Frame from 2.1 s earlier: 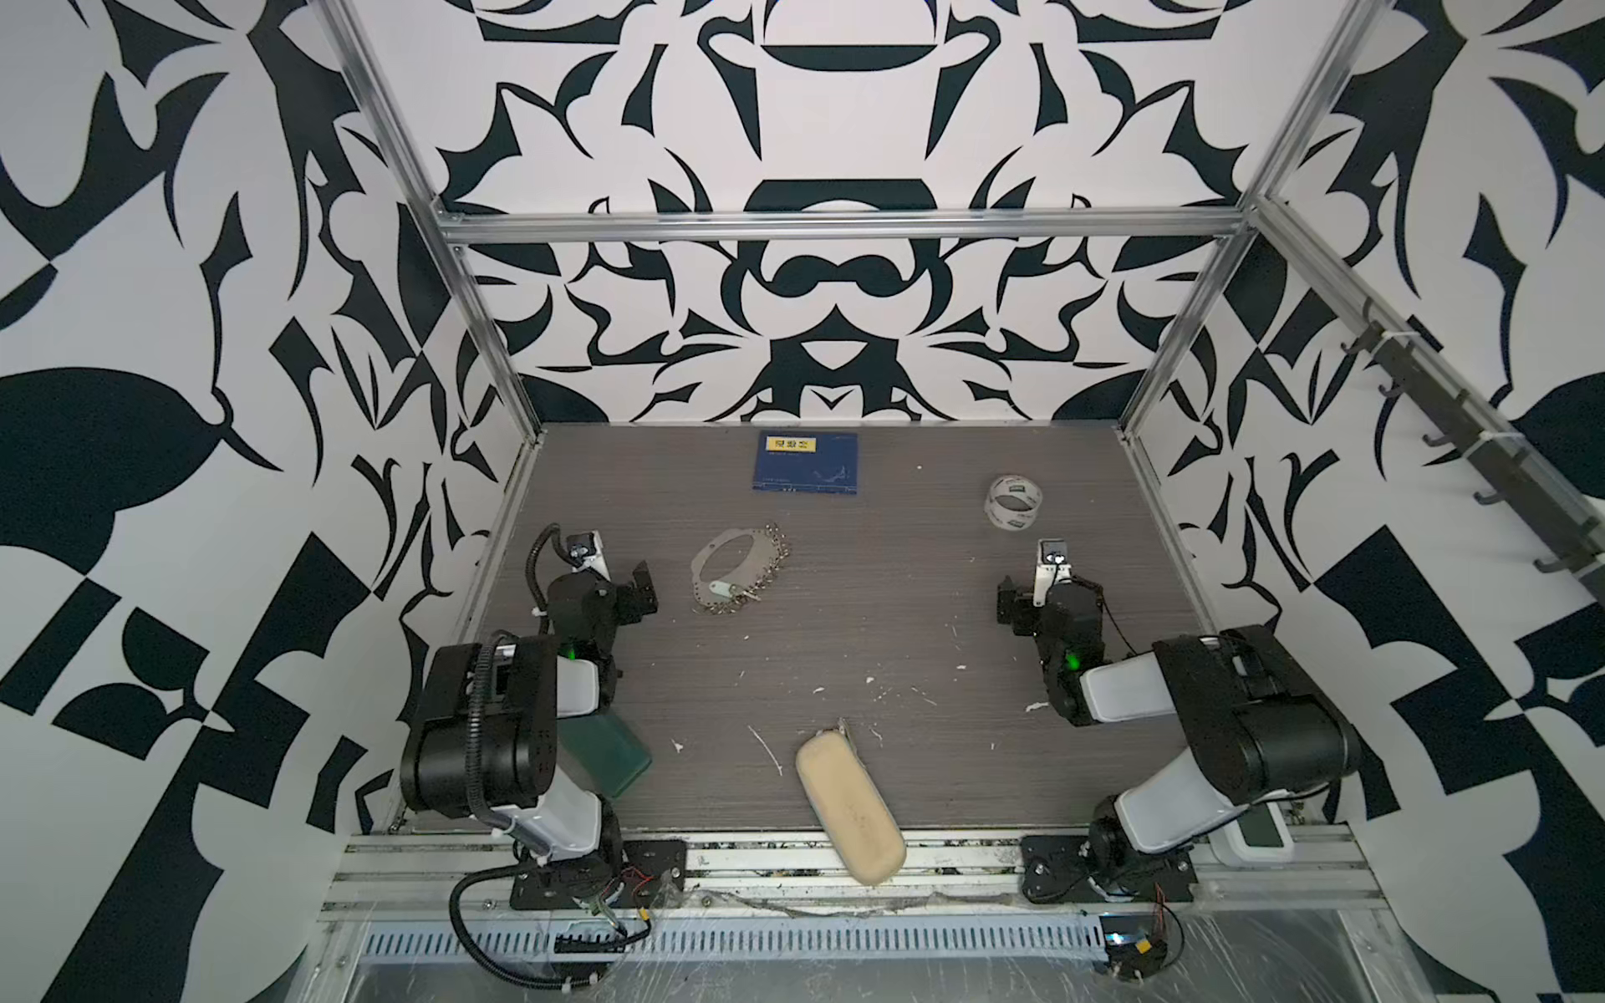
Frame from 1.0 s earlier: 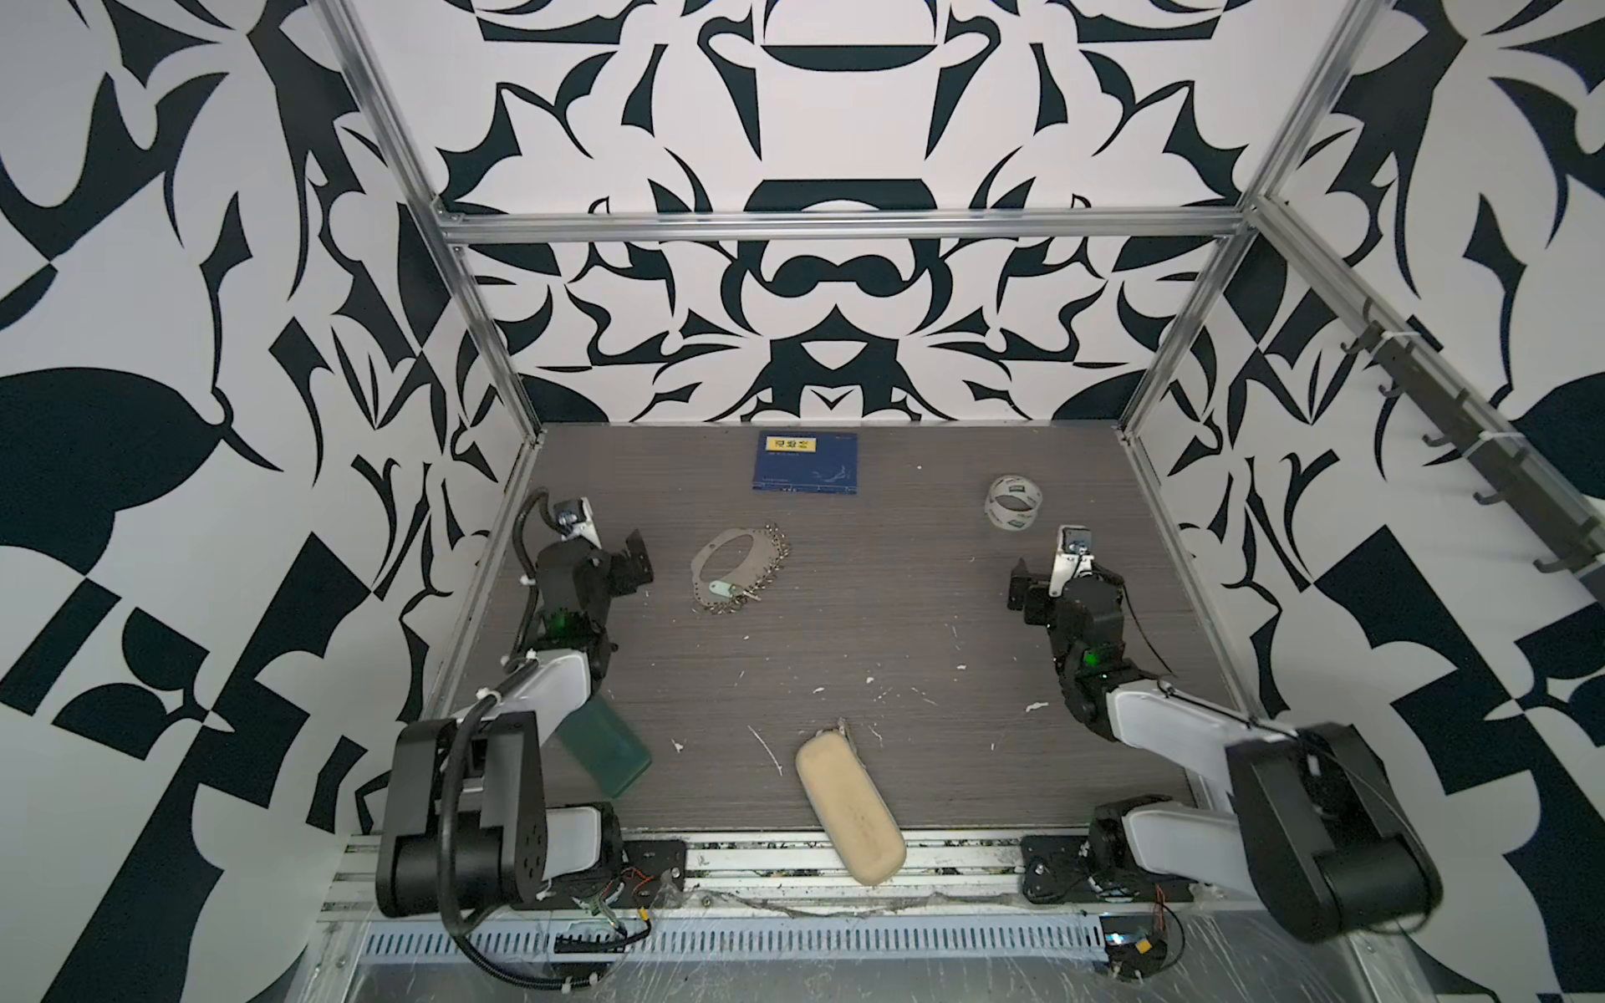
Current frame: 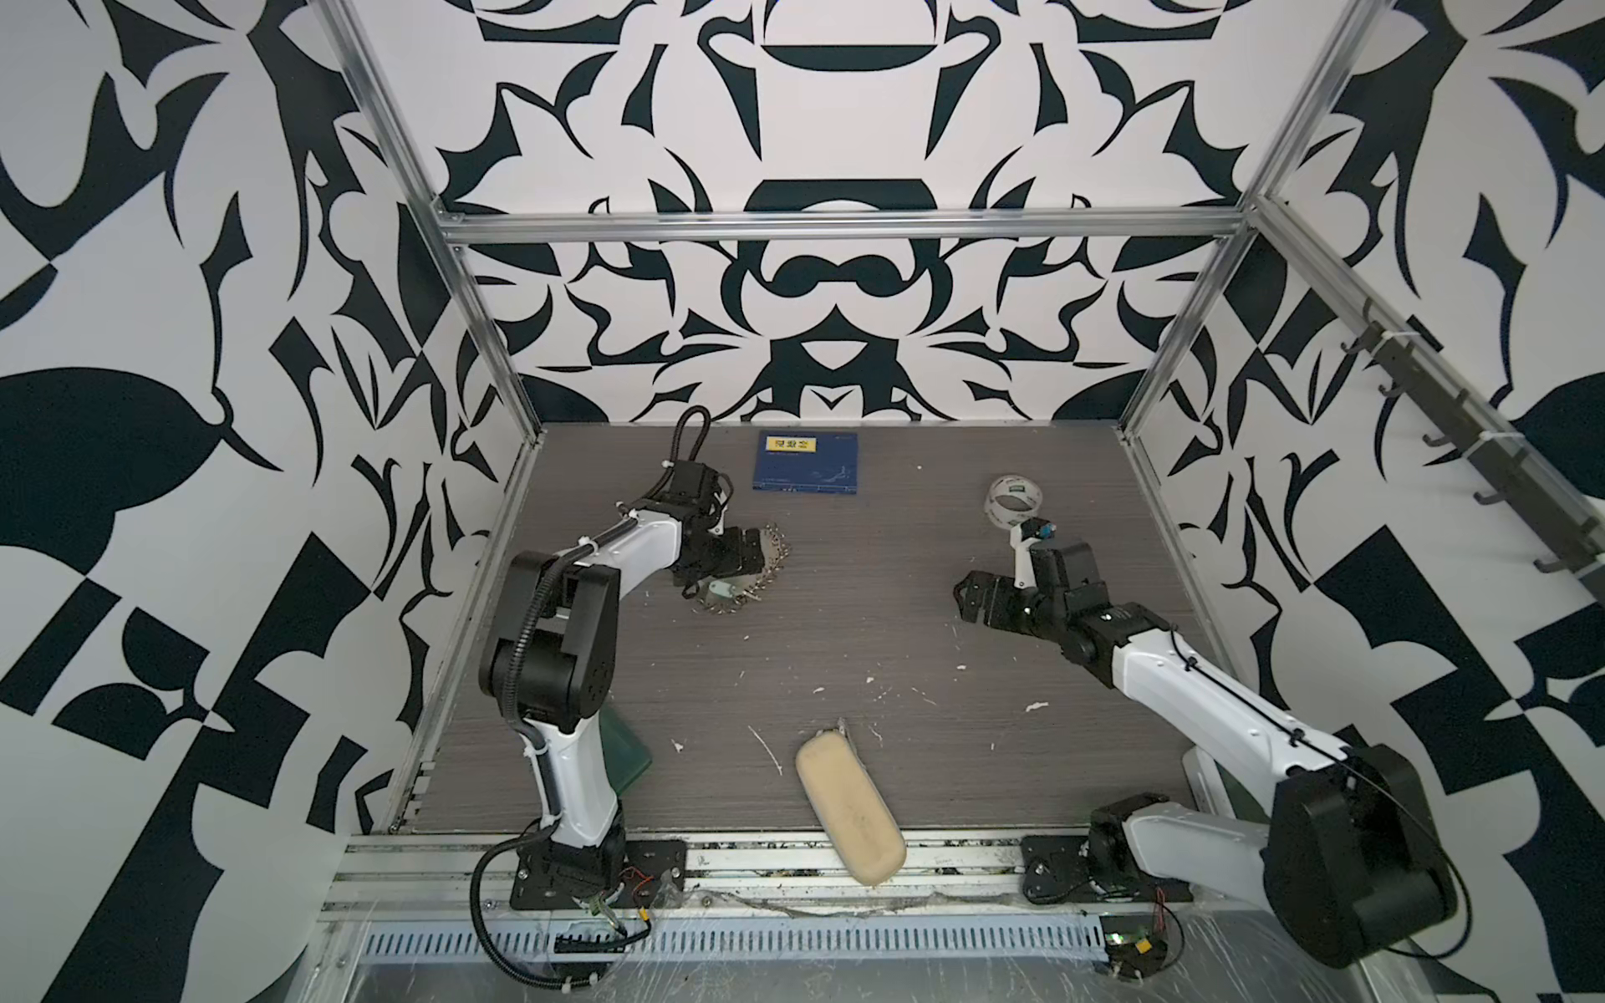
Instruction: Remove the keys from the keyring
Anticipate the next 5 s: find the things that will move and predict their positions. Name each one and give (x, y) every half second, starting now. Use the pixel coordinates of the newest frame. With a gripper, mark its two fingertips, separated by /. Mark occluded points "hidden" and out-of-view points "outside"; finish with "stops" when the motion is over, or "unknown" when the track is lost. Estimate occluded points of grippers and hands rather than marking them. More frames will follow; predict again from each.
large metal keyring with small rings: (740, 567) (740, 567) (810, 601) (853, 622) stops
robot's left gripper: (707, 569)/(760, 560) (723, 568)/(774, 561) (791, 600)/(843, 588) (810, 581)/(866, 566) (759, 610)/(814, 590) (746, 628)/(799, 607) stops
robot's right gripper: (959, 590)/(1015, 603) (958, 602)/(1015, 613) (955, 601)/(1010, 613) (935, 610)/(982, 627) (901, 621)/(932, 614) (869, 636)/(879, 627) stops

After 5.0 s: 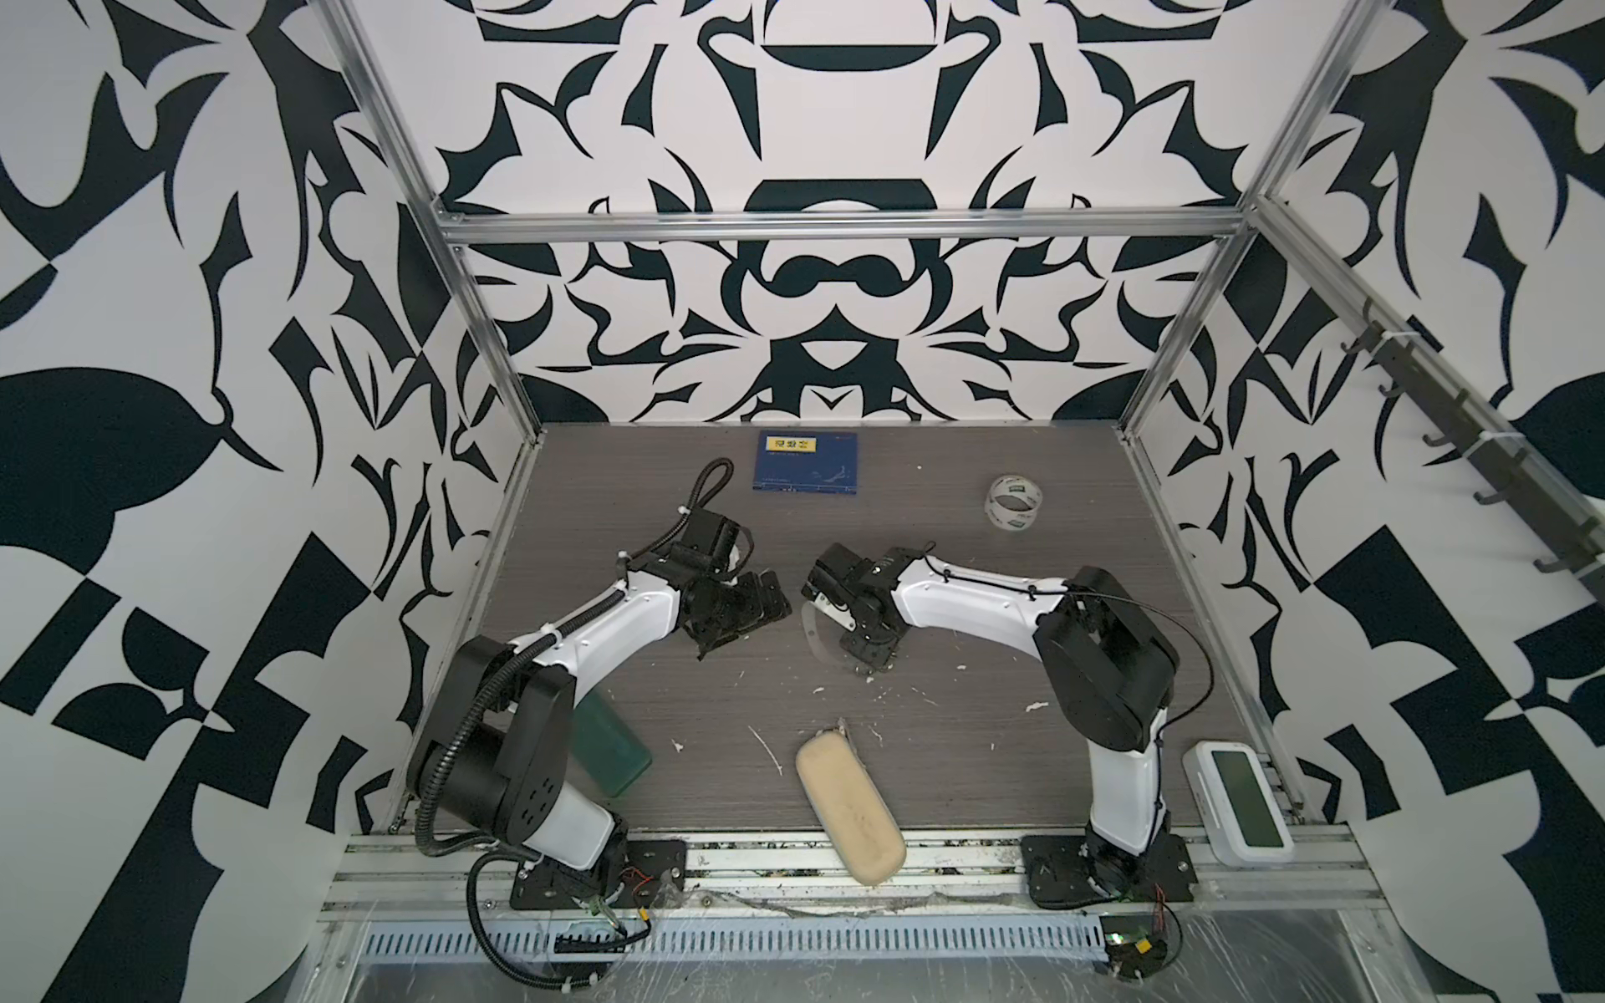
robot's left gripper: (736, 631)/(787, 608) (735, 631)/(786, 608) (731, 607)/(780, 593) (766, 562)/(802, 575) (799, 569)/(812, 575) (814, 597)/(830, 605) (812, 582)/(832, 591) (806, 558)/(830, 573) (803, 583)/(817, 595) (817, 597)/(820, 600) (829, 582)/(838, 590)
robot's right gripper: (876, 642)/(880, 634) (879, 638)/(879, 638) (864, 620)/(864, 619) (855, 607)/(855, 606) (847, 579)/(847, 579) (848, 564)/(848, 564) (851, 571)/(851, 571) stops

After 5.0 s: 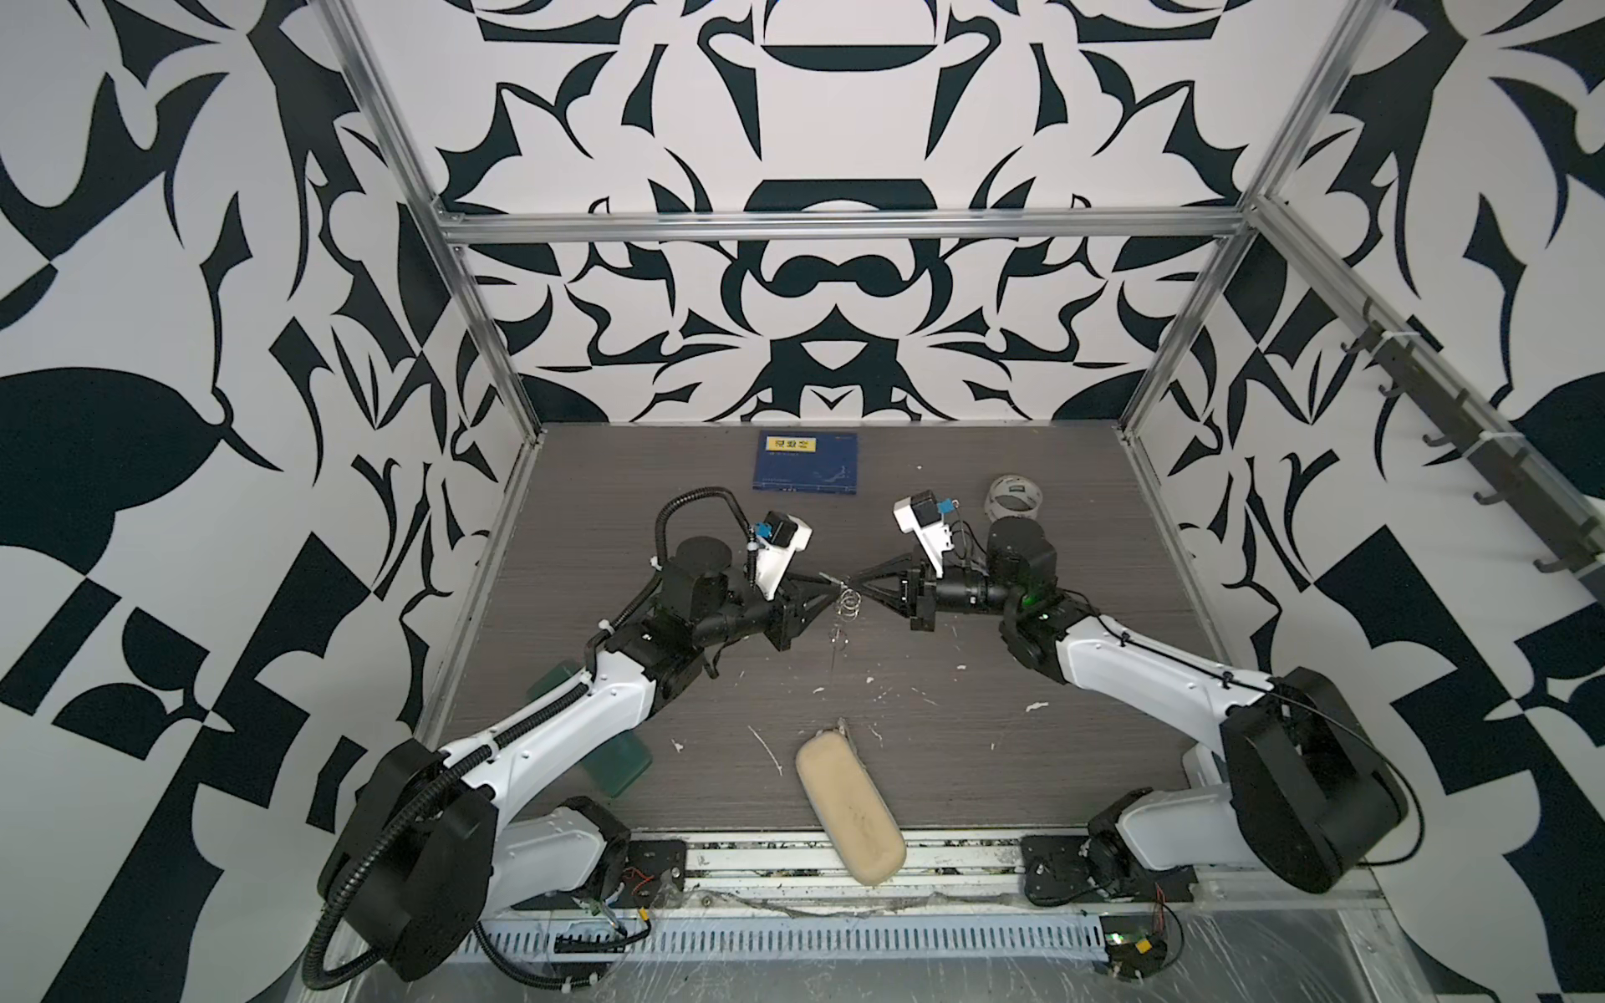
large metal keyring with small rings: (843, 617) (838, 618) (837, 621) (824, 619) (814, 626) (805, 641) (801, 661) (800, 664) (803, 661) stops
robot's left gripper: (829, 582)/(838, 590) (838, 586)/(846, 594) (845, 590)/(845, 590) (830, 584)/(830, 584) (822, 594)/(822, 594) (802, 622)/(802, 622) (803, 634)/(803, 635) (805, 640)/(805, 640) stops
robot's right gripper: (851, 581)/(851, 581) (851, 583)/(851, 583) (851, 581)/(851, 581) (857, 577)/(857, 577) (874, 591)/(876, 583) (886, 603)/(891, 589) (849, 623)/(853, 602) (828, 631)/(831, 610) (820, 643)/(822, 623) stops

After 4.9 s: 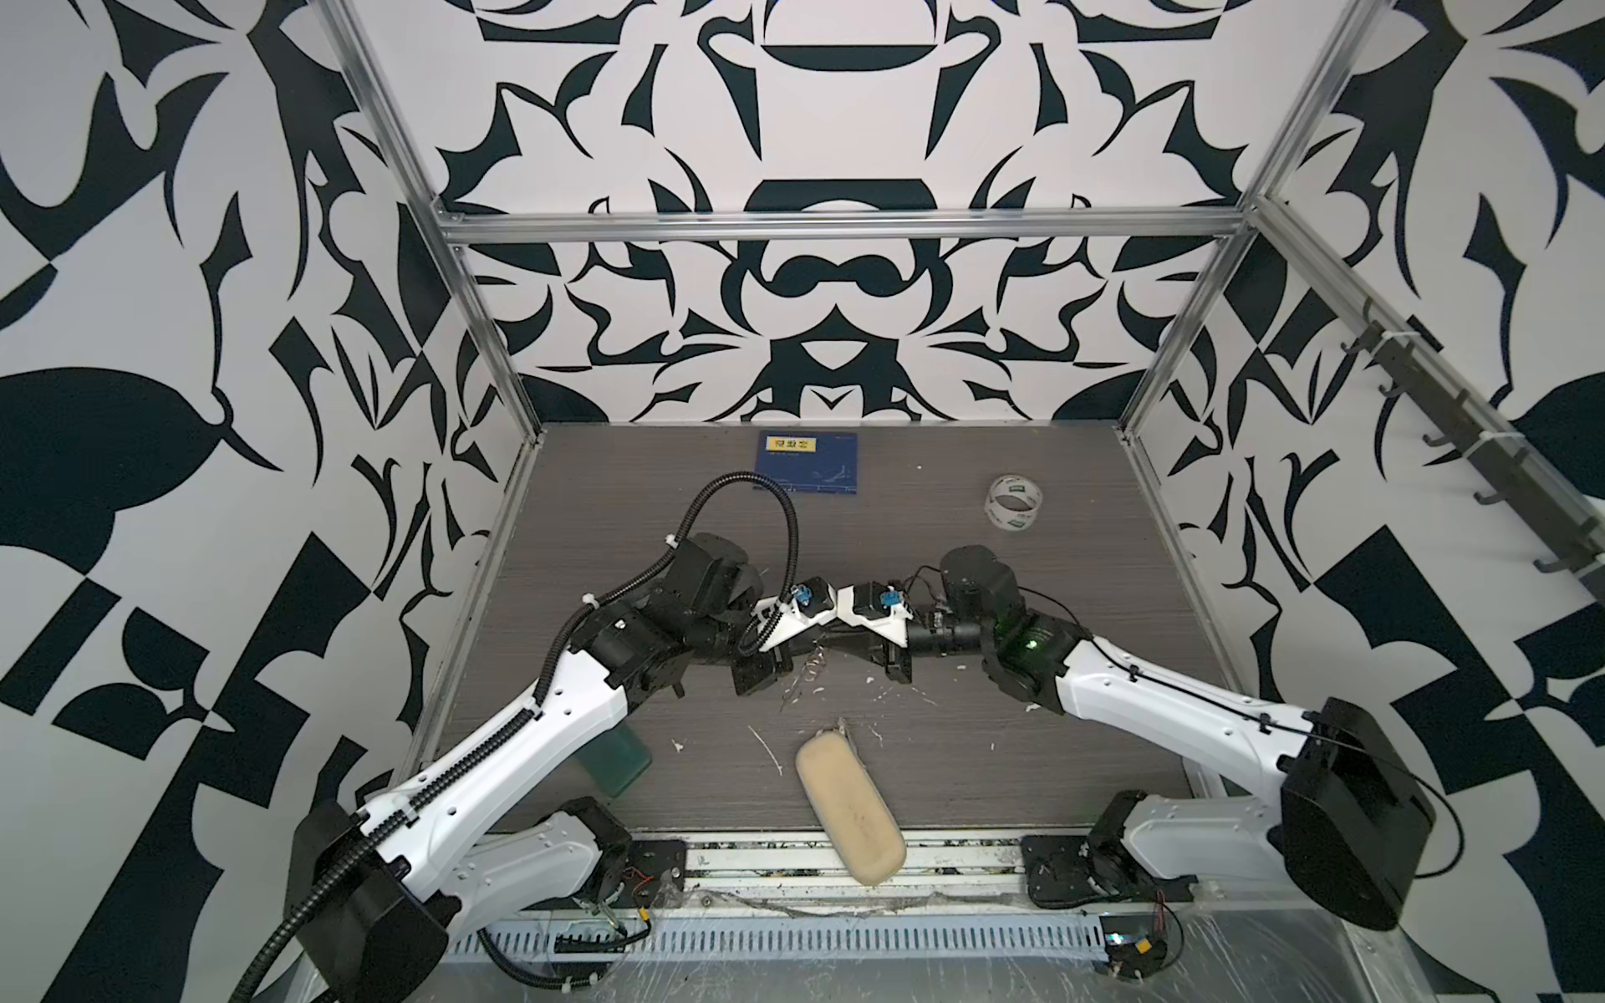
robot's left gripper: (814, 643)/(814, 644) (818, 644)/(818, 644) (825, 634)/(825, 634) (828, 634)/(828, 634) (829, 634)/(829, 634) (829, 634)/(829, 634) (827, 632)/(827, 633) (801, 602)/(808, 622) (814, 596)/(820, 615) (819, 592)/(824, 607) (825, 599)/(826, 599)
robot's right gripper: (819, 644)/(820, 631) (831, 646)/(831, 636) (866, 637)/(867, 626) (842, 624)/(843, 613) (837, 630)/(837, 617) (831, 633)/(831, 626) (830, 631)/(830, 631) (835, 619)/(835, 619) (834, 599)/(834, 599) stops

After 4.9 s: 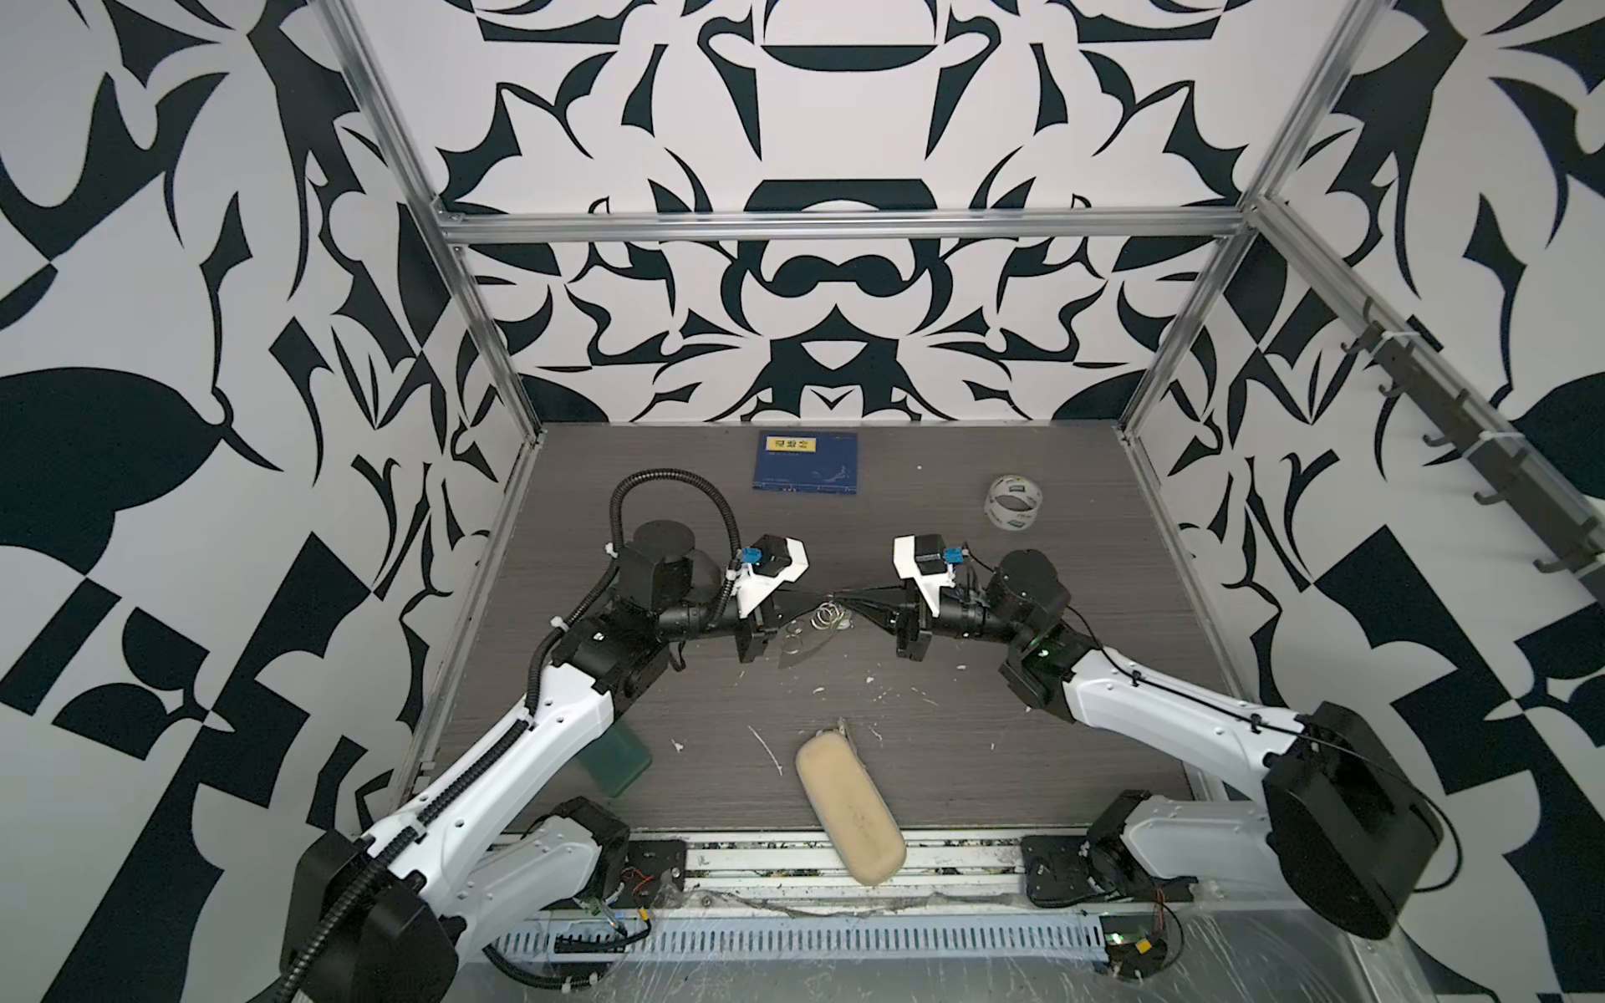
robot's right gripper: (835, 596)/(835, 595) (863, 600)/(869, 575) (856, 629)/(863, 603) (835, 640)/(839, 616) (843, 625)/(843, 623) (860, 620)/(861, 618) (872, 609)/(872, 607) (870, 609)/(871, 607) (876, 631)/(880, 612) (854, 605)/(856, 592) (836, 597)/(837, 584)

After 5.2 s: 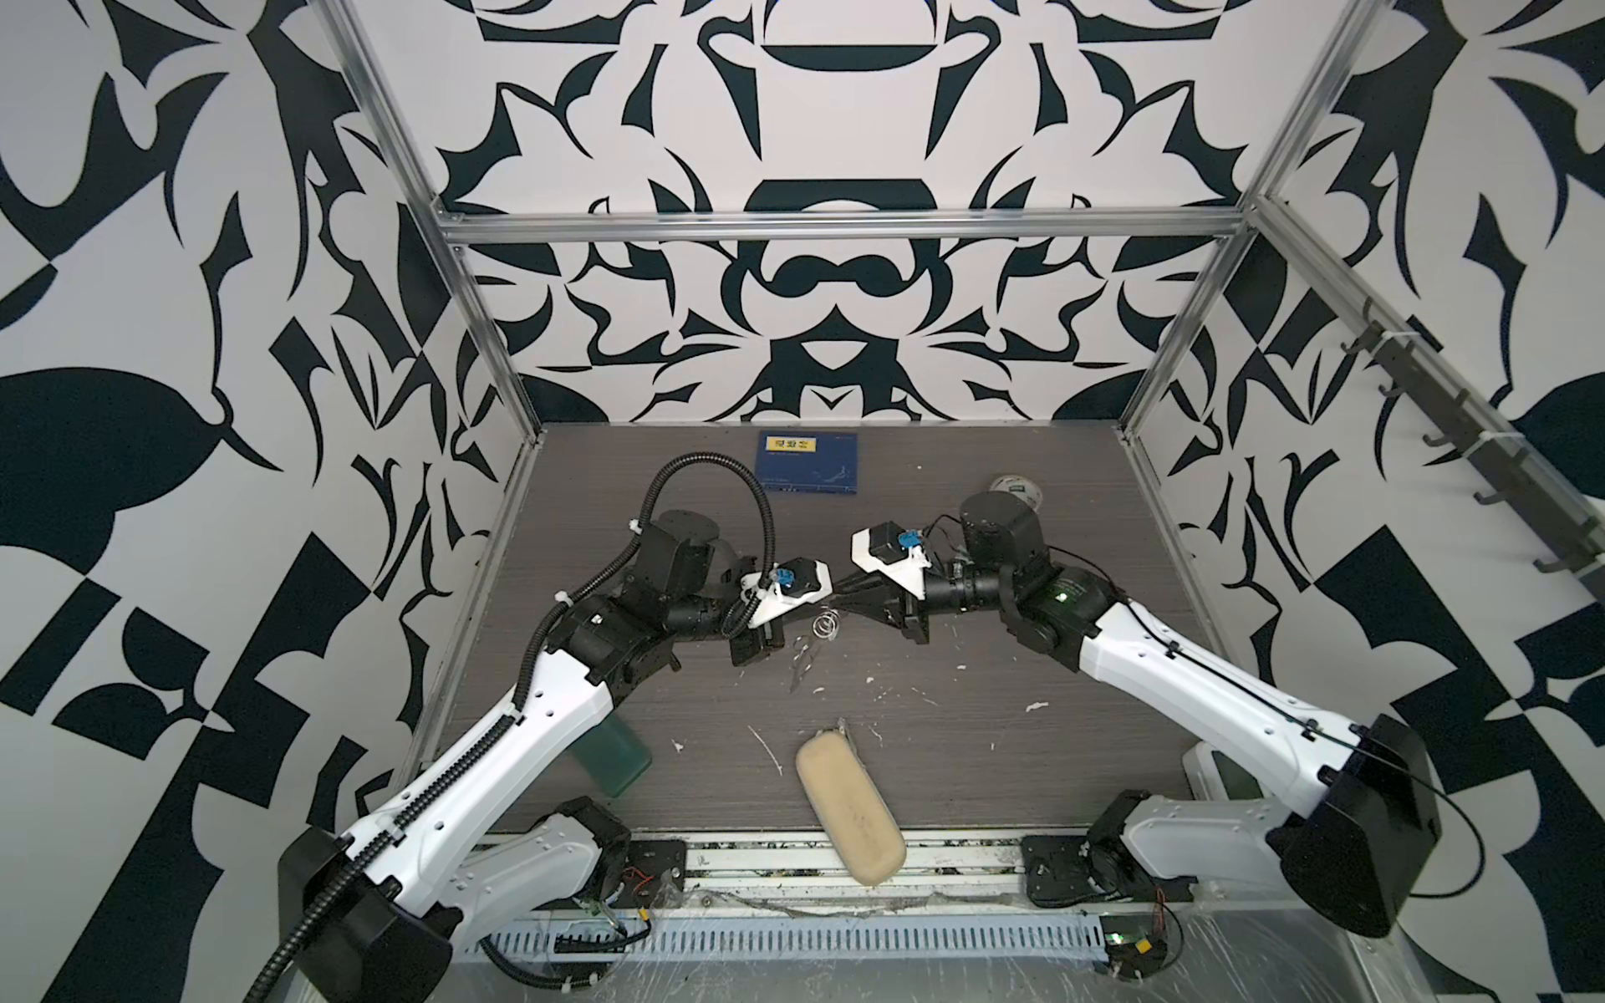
large metal keyring with small rings: (812, 637) (812, 637) (807, 642) (809, 642) (807, 636) (806, 619) stops
robot's left gripper: (818, 606)/(818, 607) (819, 607)/(819, 607) (817, 612)/(817, 613) (817, 612)/(817, 613) (810, 593)/(816, 614) (807, 579)/(812, 595) (815, 577)/(818, 586) (794, 566)/(800, 582) (797, 565)/(802, 578) (812, 563)/(817, 578) (807, 570)/(814, 590)

